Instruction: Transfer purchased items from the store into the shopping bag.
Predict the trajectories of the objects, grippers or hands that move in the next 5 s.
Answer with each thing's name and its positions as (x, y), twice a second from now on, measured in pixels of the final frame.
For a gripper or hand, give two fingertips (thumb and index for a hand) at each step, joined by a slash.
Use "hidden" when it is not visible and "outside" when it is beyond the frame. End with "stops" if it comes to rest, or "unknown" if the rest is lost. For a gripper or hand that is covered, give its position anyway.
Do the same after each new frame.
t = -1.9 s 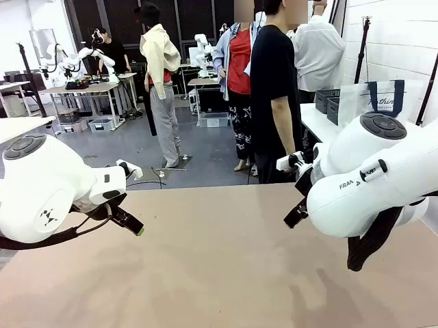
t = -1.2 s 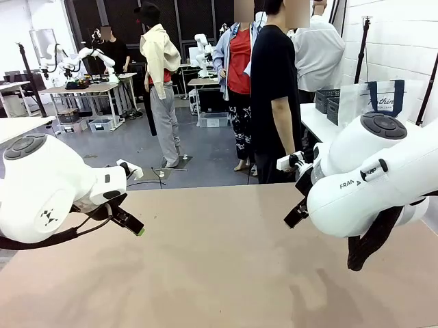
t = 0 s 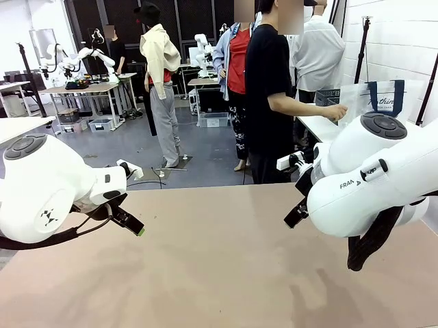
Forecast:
translucent shopping bag with navy handles: (378, 111) (377, 111) (359, 113) (341, 108) (332, 114) (307, 131) (254, 164) (229, 199) (228, 203) stops
hand on the left: (344, 107)/(347, 110) (343, 106)/(346, 111) (327, 101)/(336, 102) (309, 97)/(318, 96) (296, 103)/(306, 101) (280, 114)/(283, 120) (242, 128)/(240, 138) (216, 152)/(214, 164) (215, 157)/(213, 169) (223, 161)/(225, 169) (234, 165)/(240, 167)
hand on the right: outside outside (309, 119)/(312, 124) outside outside outside (279, 176)/(283, 189) (259, 204)/(261, 220) (262, 204)/(264, 221) outside outside
robot's left gripper: (140, 234)/(119, 220) (140, 234)/(119, 220) (140, 234)/(119, 220) (140, 234)/(119, 220) (140, 234)/(119, 220) (140, 234)/(119, 220) (140, 234)/(119, 220) (140, 234)/(119, 220) (140, 234)/(119, 220) (140, 234)/(119, 220) (155, 239)/(136, 228)
robot's right gripper: (310, 209)/(288, 226) (310, 209)/(288, 226) (310, 209)/(288, 226) (310, 209)/(288, 226) (310, 209)/(288, 226) (310, 209)/(288, 226) (310, 209)/(288, 226) (310, 209)/(288, 226) (310, 209)/(288, 226) (310, 209)/(288, 226) (298, 211)/(277, 226)

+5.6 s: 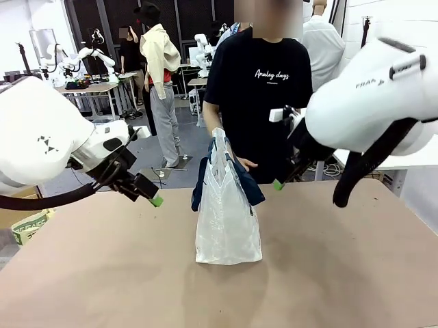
dark gray plastic basket: hidden hidden hidden (358, 111) (358, 111) (358, 111) (358, 111) (354, 102) (359, 98) (357, 127) (335, 161)
brown spiral notebook: hidden hidden hidden (357, 112) (357, 112) (357, 112) (357, 112) (355, 103) (356, 100) (350, 129) (334, 161)
hand on the left: (246, 169)/(257, 165) (269, 156)/(275, 157) (291, 142)/(293, 148) (312, 129)/(310, 138) (327, 120)/(329, 127) (341, 113)/(341, 124) (344, 112)/(344, 124) (343, 106)/(344, 118) (348, 105)/(345, 116) (323, 126)/(321, 139) (291, 135)/(294, 154)
hand on the right: outside outside outside (309, 112)/(314, 111) (324, 108)/(331, 102) (329, 108)/(335, 109) (328, 108)/(335, 112) (325, 97)/(331, 100) (326, 93)/(333, 96) (318, 109)/(322, 113) (302, 132)/(311, 140)
robot's left gripper: (159, 205)/(138, 199) (163, 202)/(141, 196) (173, 187)/(148, 186) (193, 163)/(162, 169) (198, 161)/(167, 167) (201, 153)/(169, 163) (212, 146)/(180, 159) (214, 147)/(183, 161) (216, 152)/(186, 167) (218, 160)/(188, 175) (219, 166)/(191, 178)
robot's right gripper: (297, 176)/(275, 188) (297, 163)/(276, 176) (289, 147)/(265, 159) (274, 123)/(247, 133) (268, 122)/(242, 132) (262, 127)/(235, 136) (252, 132)/(225, 139) (246, 138)/(218, 141) (245, 147)/(217, 150) (246, 156)/(218, 159) (243, 157)/(219, 160)

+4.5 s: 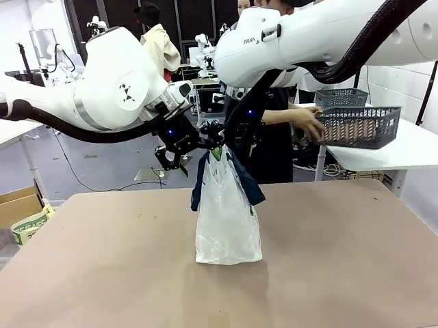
translucent shopping bag with navy handles: (228, 204) (228, 204) (227, 200) (225, 197) stops
dark gray plastic basket: (357, 127) (335, 161) (335, 182) (345, 199) (355, 209) stops
brown spiral notebook: (350, 129) (334, 161) (333, 181) (342, 197) (349, 207) (350, 208) (346, 201) (333, 182) (323, 172) (320, 172) (314, 165)
black stapler: hidden hidden hidden hidden hidden hidden (364, 216) (364, 216) (364, 216) (363, 213) (365, 199)
small clear and orange item: hidden (337, 153) (341, 173) (353, 188) (362, 198) (363, 199) hidden (363, 200) hidden hidden (346, 183)
hand on the left: (323, 126)/(321, 139) (291, 135)/(294, 154) (289, 148)/(289, 168) (297, 161)/(296, 180) (301, 166)/(299, 186) (294, 155)/(290, 164) (308, 145)/(307, 155) (309, 143)/(314, 154) (304, 147)/(311, 159) (300, 152)/(306, 165) (295, 147)/(300, 158)
hand on the right: (318, 109)/(322, 113) (302, 132)/(311, 140) (303, 144)/(313, 156) (314, 155)/(322, 166) (325, 165)/(333, 175) (336, 172)/(351, 178) (343, 180)/(358, 181) (352, 180)/(365, 189) (349, 201)/(369, 209) (348, 213)/(371, 218) (351, 192)/(373, 200)
robot's left gripper: (218, 160)/(188, 175) (219, 166)/(191, 178) (211, 170)/(197, 176) (197, 172)/(196, 173) (184, 173)/(184, 173) (175, 176)/(175, 176) (168, 179)/(167, 179) stops
robot's right gripper: (246, 156)/(218, 159) (243, 157)/(219, 160) (238, 163)/(228, 164) (244, 160)/(243, 161) (252, 160)/(252, 160) (265, 158)/(265, 158) (269, 162)/(269, 162) stops

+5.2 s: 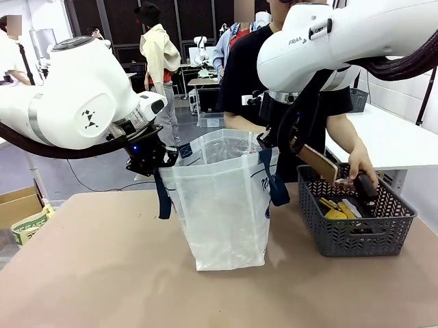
brown spiral notebook: (311, 159) (236, 107) (218, 121) (223, 171) (226, 208) (228, 236) stops
black stapler: (366, 190) (368, 159) (354, 148) (349, 146) hidden hidden (211, 112) (208, 180) (216, 229) (215, 233) (215, 235)
small clear and orange item: (346, 183) (343, 154) (333, 142) (329, 140) hidden hidden (237, 117) (233, 174) (237, 229) (237, 239) (237, 239)
hand on the left: (292, 142)/(296, 152) (214, 85)/(224, 92) (203, 96)/(208, 101) (220, 138)/(218, 144) (219, 135)/(216, 144) (207, 102)/(206, 114) (201, 119)/(200, 127) (205, 120)/(204, 128) (216, 125)/(214, 135) (261, 153)/(259, 163) (328, 194)/(329, 204)
hand on the right: (352, 179)/(373, 189) (357, 147)/(372, 154) (347, 136)/(361, 144) (343, 132)/(356, 142) outside outside (211, 101)/(216, 114) (201, 161)/(212, 170) (211, 162)/(222, 170) (260, 155)/(273, 163) (335, 199)/(353, 207)

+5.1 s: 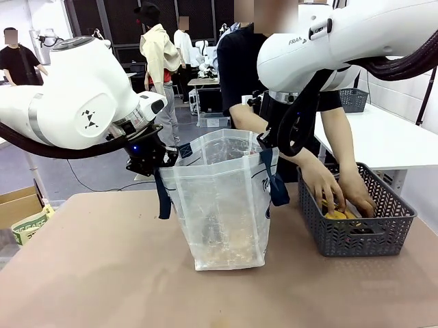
yellow tape measure: (335, 217) (335, 217) (337, 218) (336, 202) (314, 176) (288, 146) (261, 117) (251, 142) (246, 180) (241, 219) (240, 226)
yellow utility knife: (350, 215) (360, 216) (360, 215) (363, 203) (351, 183) (335, 160) (319, 138) (297, 124) (273, 113) (249, 101) (230, 161)
white marker: (352, 209) hidden hidden (344, 184) hidden hidden hidden hidden hidden hidden hidden
hand on the left: (341, 202)/(343, 212) (343, 213)/(342, 222) (345, 214)/(340, 222) (343, 196)/(338, 207) (320, 171)/(315, 182) (292, 144)/(288, 154) (264, 117)/(261, 127) (249, 118)/(245, 129) (236, 126)/(231, 137) (224, 133)/(218, 146) (214, 129)/(209, 140)
hand on the right: (350, 208)/(370, 216) (346, 210)/(366, 215) (348, 208)/(365, 215) (350, 199)/(366, 204) (340, 180)/(353, 186) (327, 159)/(337, 165) (315, 138)/(321, 144) (293, 122)/(297, 131) (270, 107)/(271, 120) (247, 93)/(244, 109) (226, 111)/(230, 123)

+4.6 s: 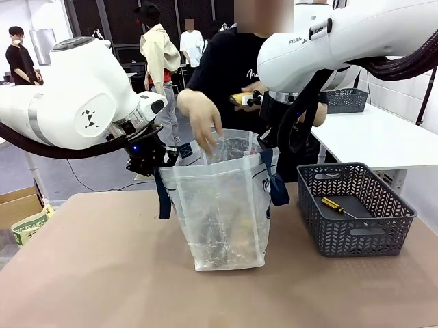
yellow utility knife: (244, 99) (227, 176) (213, 238) stops
yellow and black screwdriver: (341, 210) (341, 210) (341, 210) (341, 210) (344, 211) (344, 212) (341, 199) (341, 166) (325, 134) (253, 113) (226, 135)
dark pen with pink end: hidden hidden hidden hidden hidden hidden hidden hidden (331, 177) (224, 124) (209, 146)
hand on the left: (221, 135)/(216, 148) (212, 127)/(207, 138) (219, 122)/(216, 131) (289, 126)/(294, 135) (316, 177)/(316, 185) (334, 206)/(331, 215) (338, 202)/(335, 211) (342, 193)/(339, 200) (322, 170)/(318, 177) (225, 114)/(221, 125) (214, 139)/(207, 153)
hand on the right: (242, 90)/(239, 107) (222, 116)/(228, 127) (226, 145)/(238, 152) (322, 187)/(333, 195) (328, 192)/(341, 202) (335, 200)/(348, 209) (340, 194)/(350, 201) (338, 161)/(346, 168) (322, 128)/(328, 135) (256, 107)/(260, 116) (228, 120)/(231, 135)

